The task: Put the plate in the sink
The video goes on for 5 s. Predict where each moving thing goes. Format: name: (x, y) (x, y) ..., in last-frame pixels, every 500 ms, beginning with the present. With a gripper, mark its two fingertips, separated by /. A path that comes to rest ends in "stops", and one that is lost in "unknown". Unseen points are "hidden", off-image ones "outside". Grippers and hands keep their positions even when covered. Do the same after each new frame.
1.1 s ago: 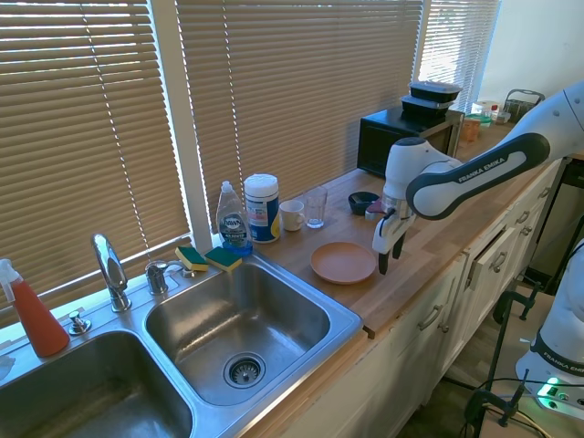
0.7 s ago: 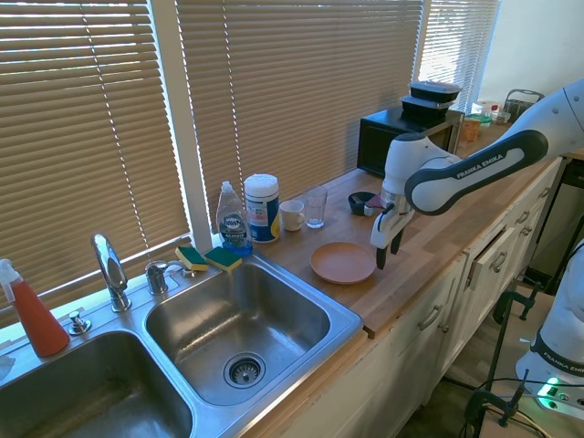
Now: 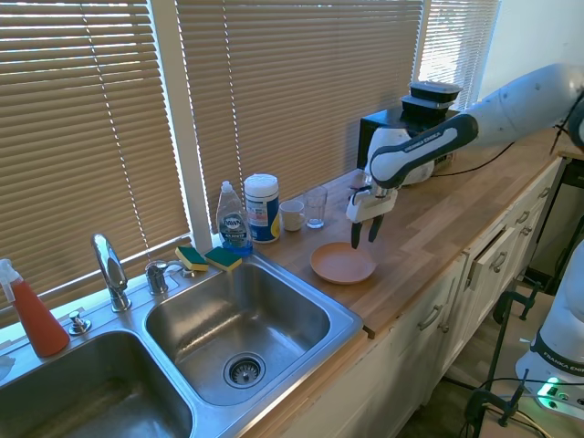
orange plate: (343, 263) (343, 263) (343, 263) (342, 263) (339, 265) (336, 267) (336, 267) (314, 265) (278, 280) (247, 309) (240, 337)
gripper: (369, 243)/(354, 250) (362, 252)/(346, 257) (361, 252)/(346, 257) (361, 253)/(346, 257) (357, 255)/(349, 257) (355, 257)/(353, 257) (353, 254)/(353, 254) (342, 239)/(342, 239) (296, 263)/(296, 263) (264, 287)/(264, 287) (258, 311)/(258, 311)

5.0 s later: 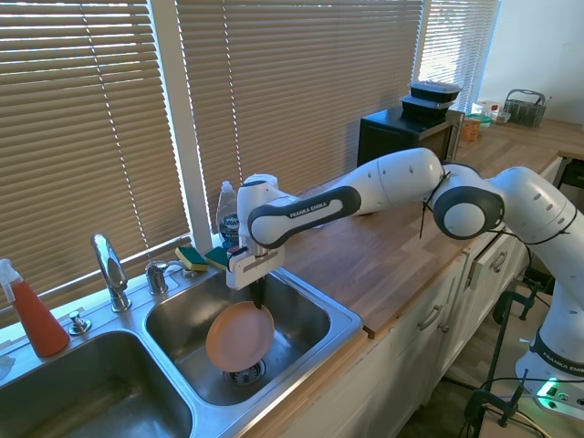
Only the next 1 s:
gripper: (258, 311)/(258, 311) (258, 312)/(257, 312) (254, 299)/(246, 305)

